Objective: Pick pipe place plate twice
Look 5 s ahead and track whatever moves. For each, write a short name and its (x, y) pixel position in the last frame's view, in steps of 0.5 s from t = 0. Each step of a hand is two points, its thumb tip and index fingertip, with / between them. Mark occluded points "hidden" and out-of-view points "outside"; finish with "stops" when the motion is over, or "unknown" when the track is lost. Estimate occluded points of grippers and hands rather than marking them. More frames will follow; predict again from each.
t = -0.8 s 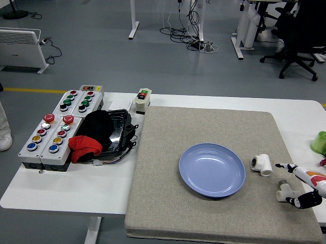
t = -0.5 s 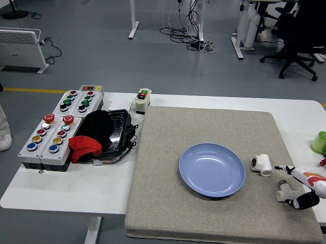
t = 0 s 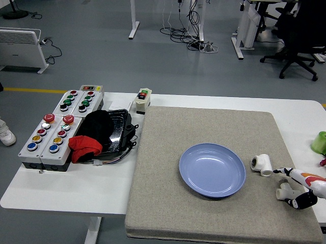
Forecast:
white tee pipe fitting with metal threaded end: (287, 192) (287, 192) (283, 182) (270, 171) (239, 164) (230, 173) (228, 175) stops
white tee pipe fitting with wide socket: (262, 165) (262, 165) (262, 165) (262, 165) (262, 165) (262, 165) (262, 165) (262, 165) (262, 165) (264, 163) (256, 150)
white and black five-fingered robot hand: (285, 200)/(274, 171) (283, 201)/(272, 184) (279, 192)/(268, 175) (267, 181)/(256, 165) (237, 174)/(224, 157) (230, 181)/(216, 160) (239, 176)/(225, 144) (253, 173)/(244, 142) (257, 176)/(250, 149) (261, 174)/(255, 154) (253, 163)/(246, 142)

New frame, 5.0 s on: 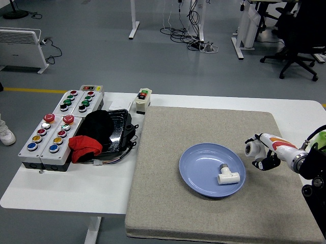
white tee pipe fitting with wide socket: (256, 150) (214, 157) (198, 162) stops
white and black five-fingered robot hand: (253, 163)/(246, 142) (214, 170)/(203, 150) (200, 175)/(186, 148) (206, 166)/(197, 130) (243, 138)/(247, 110) (302, 126)/(303, 107) (325, 128)/(324, 111) (325, 129)/(325, 112) (325, 131)/(324, 115) (325, 133)/(320, 118) (325, 135)/(320, 119)

